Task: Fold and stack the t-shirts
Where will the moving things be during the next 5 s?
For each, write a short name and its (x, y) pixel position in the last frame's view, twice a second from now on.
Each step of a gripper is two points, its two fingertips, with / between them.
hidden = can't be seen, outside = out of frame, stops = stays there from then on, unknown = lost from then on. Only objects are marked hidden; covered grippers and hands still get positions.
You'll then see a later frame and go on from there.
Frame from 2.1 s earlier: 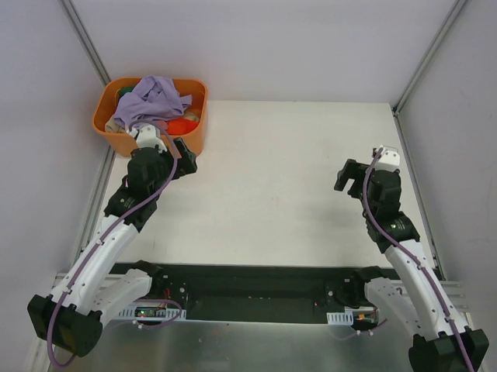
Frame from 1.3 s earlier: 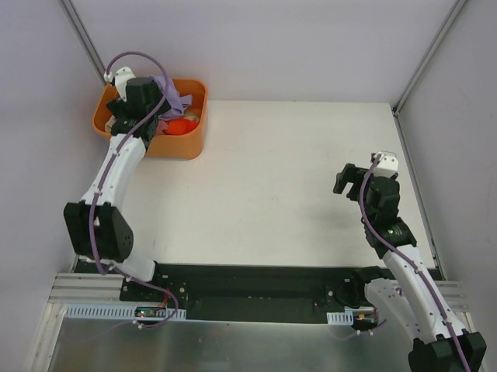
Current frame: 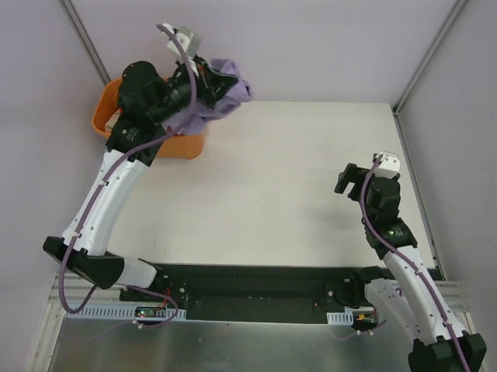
purple t-shirt: (205, 101) (277, 143) (287, 170) (277, 178) (277, 178) (277, 178) (277, 179) (277, 181) (276, 173) (278, 169) (283, 179)
robot's left gripper: (233, 74)/(235, 75) (274, 73)/(275, 74) (210, 138)/(238, 139) (204, 158)/(231, 157) (225, 181)/(245, 182) (239, 187)/(240, 187) (238, 181)/(238, 181) (230, 176)/(231, 176) (200, 137)/(201, 137) (177, 123)/(178, 123) (235, 81)/(249, 82)
robot's right gripper: (341, 174)/(369, 179) (347, 172)/(375, 179) (342, 179)/(370, 184) (338, 189)/(365, 197) (340, 196)/(366, 205) (337, 189)/(361, 200) (327, 179)/(346, 192) (330, 184)/(331, 185) (361, 149)/(361, 149) (398, 150)/(398, 150) (385, 150)/(386, 150)

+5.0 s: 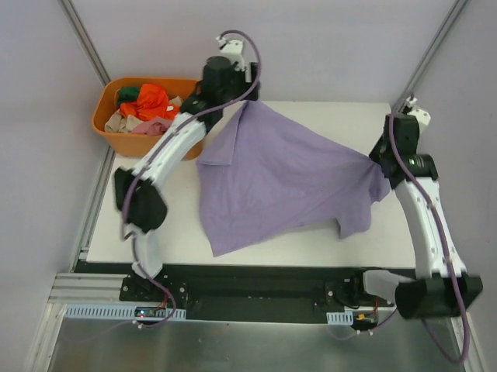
purple t-shirt: (283, 180) (299, 177) (299, 177) (299, 173) (297, 168) stops
robot's left gripper: (237, 81)/(259, 84) (233, 126)/(258, 131) (236, 200)/(260, 203) (234, 186)/(257, 184) (232, 159)/(255, 157) (217, 171)/(242, 172) (201, 195)/(215, 189) (211, 190)/(218, 187) (217, 189)/(217, 189) (208, 175)/(209, 175) (206, 177)/(207, 177)
robot's right gripper: (380, 151)/(385, 154) (357, 164)/(383, 176) (343, 193)/(368, 204) (333, 200)/(354, 214) (314, 198)/(333, 211) (328, 192)/(350, 203) (329, 200)/(352, 212) (331, 205)/(354, 216) (335, 205)/(359, 217) (333, 221)/(356, 232) (341, 231)/(346, 234)

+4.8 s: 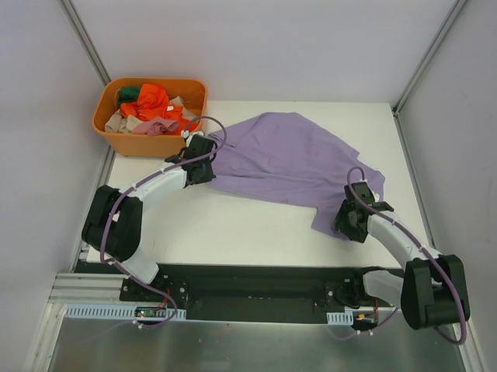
purple t-shirt: (297, 167) (295, 166) (309, 156) (313, 152) (318, 167) (306, 194) (300, 197) (298, 199) (295, 204) stops
robot's left gripper: (206, 177)/(207, 177) (206, 173)/(206, 173) (200, 118)/(201, 117) (162, 79)/(163, 79) (157, 63)/(158, 63) (236, 105)/(237, 105) (234, 119)/(235, 118) (229, 128)/(230, 128) (220, 132)/(221, 132) (212, 139)/(225, 138) (229, 129)/(253, 129)
robot's right gripper: (337, 231)/(351, 238) (345, 228)/(345, 228) (395, 148)/(395, 148) (478, 95)/(478, 95) outside (387, 117)/(388, 117) (365, 142)/(365, 143) (369, 150)/(370, 150) (365, 187)/(368, 188) (353, 202)/(376, 210) (364, 174)/(382, 185)

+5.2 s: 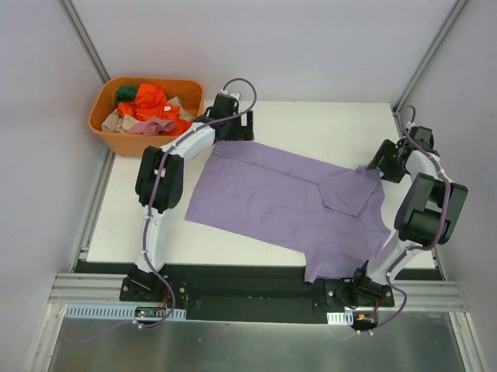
orange plastic bin of clothes: (148, 118) (146, 118) (144, 118) (141, 118) stops
robot's left gripper: (230, 137)/(253, 136) (220, 144)/(241, 140) (217, 145)/(238, 140) (214, 146)/(235, 141) (212, 146)/(233, 141) (215, 147)/(236, 141) (218, 149)/(239, 144) (209, 149)/(232, 145) (209, 150)/(231, 146) (209, 150)/(232, 147) (228, 138)/(253, 138)
robot's right gripper: (367, 167)/(381, 176) (373, 170)/(373, 170) (390, 169)/(399, 175) (387, 181)/(400, 191) (371, 194)/(376, 198) (394, 198)/(395, 199) (357, 145)/(371, 145) (363, 163)/(364, 163) (367, 162)/(368, 162) (365, 185)/(374, 188) (351, 192)/(358, 196)

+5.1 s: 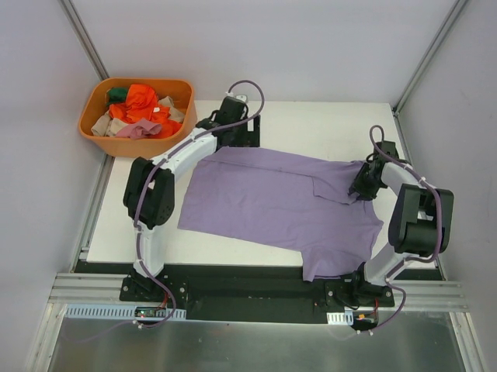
robot's left gripper: (235, 143)/(260, 143) (284, 172)/(306, 174) (303, 177)/(322, 179) (315, 190)/(327, 191) (319, 187)/(321, 188) (319, 187)/(320, 187) (319, 179)/(320, 179) (312, 185)/(313, 185) (295, 188)/(318, 193) (250, 148)/(273, 147) (229, 153)/(251, 151)
robot's right gripper: (350, 193)/(357, 197) (352, 194)/(352, 194) (351, 183)/(351, 183) (348, 184)/(348, 184) (347, 184)/(347, 184) (347, 185)/(347, 185) (353, 188)/(353, 188) (355, 196)/(356, 196) (350, 191)/(371, 202) (358, 160)/(373, 168) (360, 167)/(368, 171)

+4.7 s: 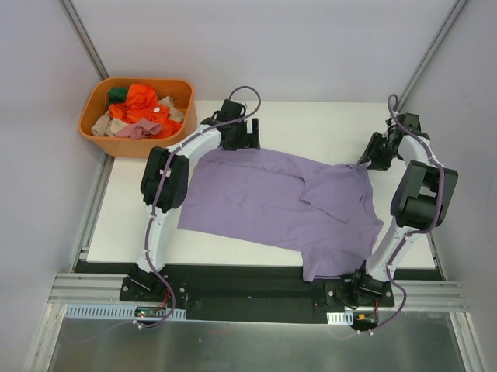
purple t-shirt: (287, 206) (287, 206) (287, 206) (287, 203) (287, 203) (287, 203) (295, 198) (306, 175) stops
robot's left gripper: (237, 149)/(260, 147) (227, 152)/(249, 151) (226, 152)/(249, 151) (225, 152)/(248, 151) (224, 152)/(247, 151) (222, 156)/(246, 155) (219, 160)/(242, 158) (228, 137)/(250, 134) (230, 138)/(253, 136) (202, 198)/(228, 193) (203, 204)/(216, 197)
robot's right gripper: (359, 163)/(368, 167) (360, 166)/(368, 171) (361, 170)/(361, 170) (376, 161)/(376, 161) (369, 153)/(390, 165) (332, 178)/(354, 188) (338, 173)/(359, 183) (346, 146)/(366, 155) (354, 151)/(378, 160) (362, 202)/(385, 218) (361, 192)/(382, 208)

